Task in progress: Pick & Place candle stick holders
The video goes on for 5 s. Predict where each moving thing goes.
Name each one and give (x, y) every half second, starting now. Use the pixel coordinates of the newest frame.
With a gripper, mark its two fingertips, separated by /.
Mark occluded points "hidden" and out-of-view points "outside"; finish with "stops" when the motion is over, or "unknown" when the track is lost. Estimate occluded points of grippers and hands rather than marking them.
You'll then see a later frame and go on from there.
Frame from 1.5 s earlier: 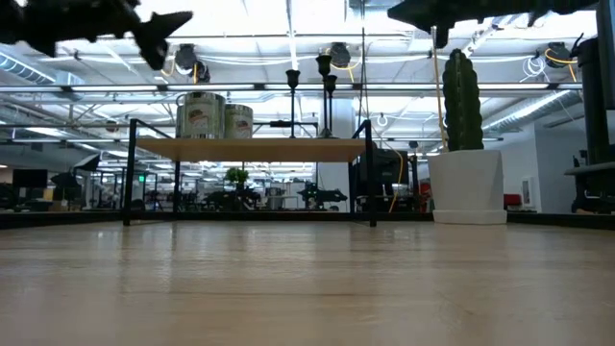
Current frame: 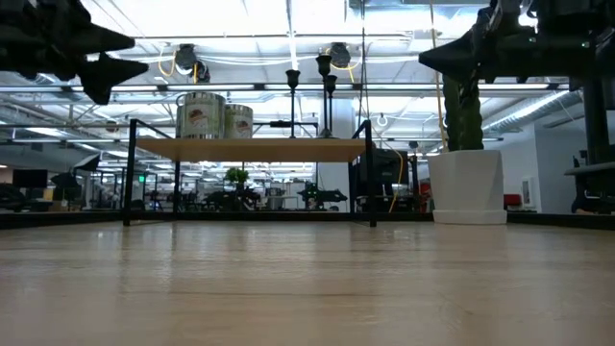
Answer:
robot's left gripper: (148, 66)/(134, 42) (158, 87)/(145, 65) (157, 87)/(142, 65) (157, 87)/(141, 65) (157, 94)/(143, 76) (157, 99)/(144, 78) stops
robot's right gripper: (417, 52)/(417, 52) (424, 47)/(424, 47) (443, 74)/(443, 75) (458, 71)/(458, 71) (463, 94)/(463, 94) (463, 104)/(463, 104) stops

